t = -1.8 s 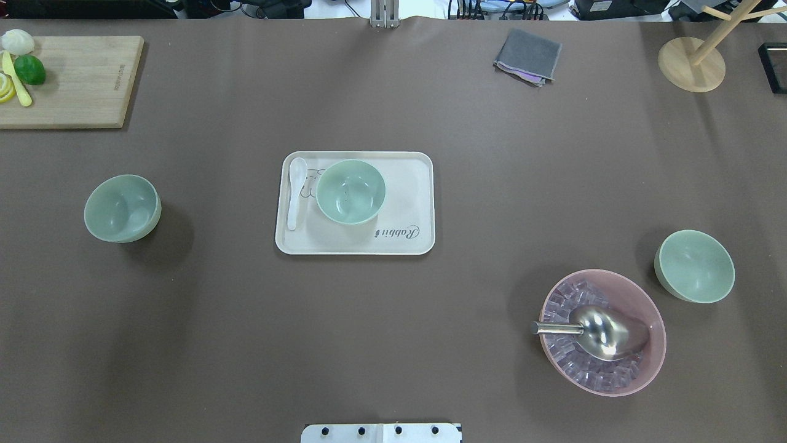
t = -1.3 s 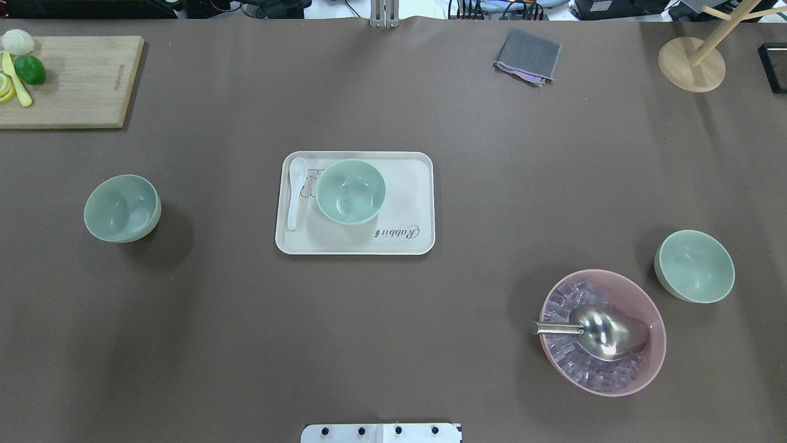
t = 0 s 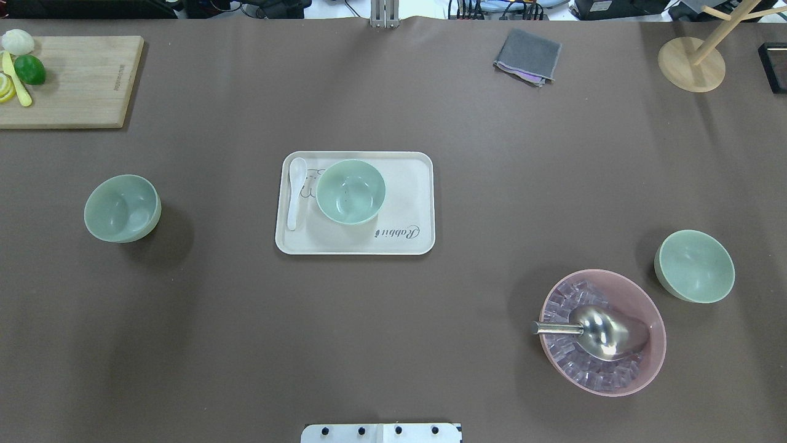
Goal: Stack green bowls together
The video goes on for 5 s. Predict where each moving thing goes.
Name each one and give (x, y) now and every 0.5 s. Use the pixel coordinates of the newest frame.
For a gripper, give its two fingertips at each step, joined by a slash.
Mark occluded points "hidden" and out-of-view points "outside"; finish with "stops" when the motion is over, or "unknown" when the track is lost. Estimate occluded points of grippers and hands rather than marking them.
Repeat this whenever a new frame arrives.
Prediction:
robot's left gripper: outside outside outside outside outside outside (4, 170)/(51, 162) (25, 174)/(73, 170) (33, 173)/(82, 170) stops
robot's right gripper: outside outside outside outside outside (762, 167)/outside (708, 210)/(748, 208) (715, 258)/(756, 250) (717, 268)/(757, 258) (715, 269)/(750, 261) (718, 268)/(734, 265)

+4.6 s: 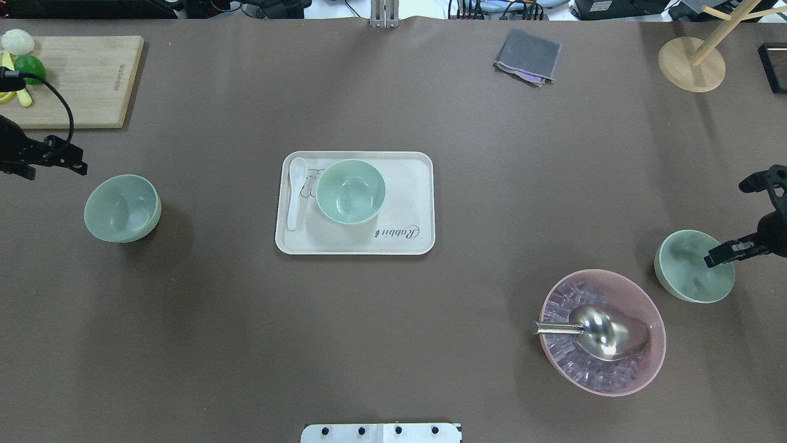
pale green bowl: (122, 208) (122, 208) (122, 208) (122, 208) (125, 208) (155, 196) (219, 181) (310, 181) (349, 182) (349, 188) (348, 190)
pale green bowl: (695, 266) (689, 255) (684, 245) (677, 222) (669, 204) (642, 177) (599, 148) (556, 135) (529, 127) (496, 129) (432, 142)
robot's left gripper: (34, 174)/(83, 170) (34, 175)/(82, 171) (45, 181)/(92, 178) (71, 203)/(111, 203) (86, 212)/(104, 212) (111, 209)/(113, 209) (193, 180)/(195, 179) (287, 188)/(288, 188) (314, 188)/(315, 188) (308, 187)/(331, 182) (245, 166)/(290, 155)
robot's right gripper: (714, 268)/(747, 261) (722, 268)/(726, 268) (714, 255)/(716, 254) (709, 220)/(710, 220) (702, 210)/(704, 210) (679, 185)/(681, 186) (632, 158)/(634, 158) (586, 146)/(588, 147) (563, 144)/(565, 144) (540, 144)/(542, 145) (468, 161)/(470, 162)

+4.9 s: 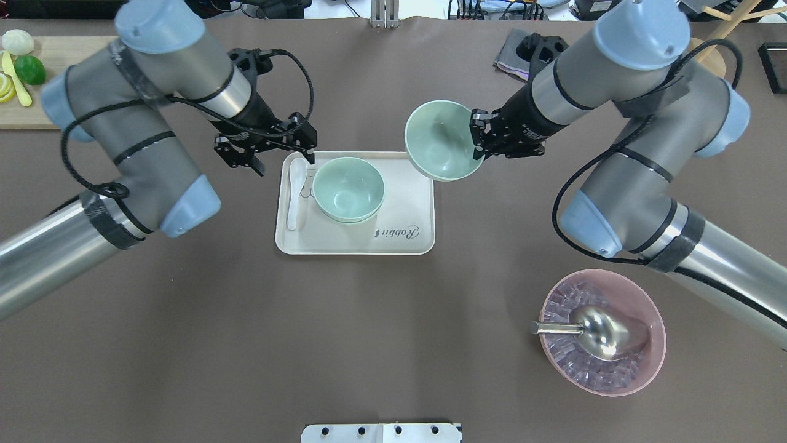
pale green bowl: (444, 140) (376, 152) (345, 159) (347, 175) (349, 182) stops
robot's left gripper: (263, 170)/(308, 160) (163, 149)/(207, 140) (136, 145)/(180, 136) (135, 144)/(179, 135) (122, 136)/(167, 126) (35, 110)/(81, 108) outside outside outside outside outside
robot's right gripper: (480, 157)/(482, 158) (409, 172)/(412, 173) (384, 177)/(386, 177) (379, 181)/(393, 187) (414, 142)/(456, 162) (603, 102)/(645, 115) (770, 132)/outside outside outside outside outside

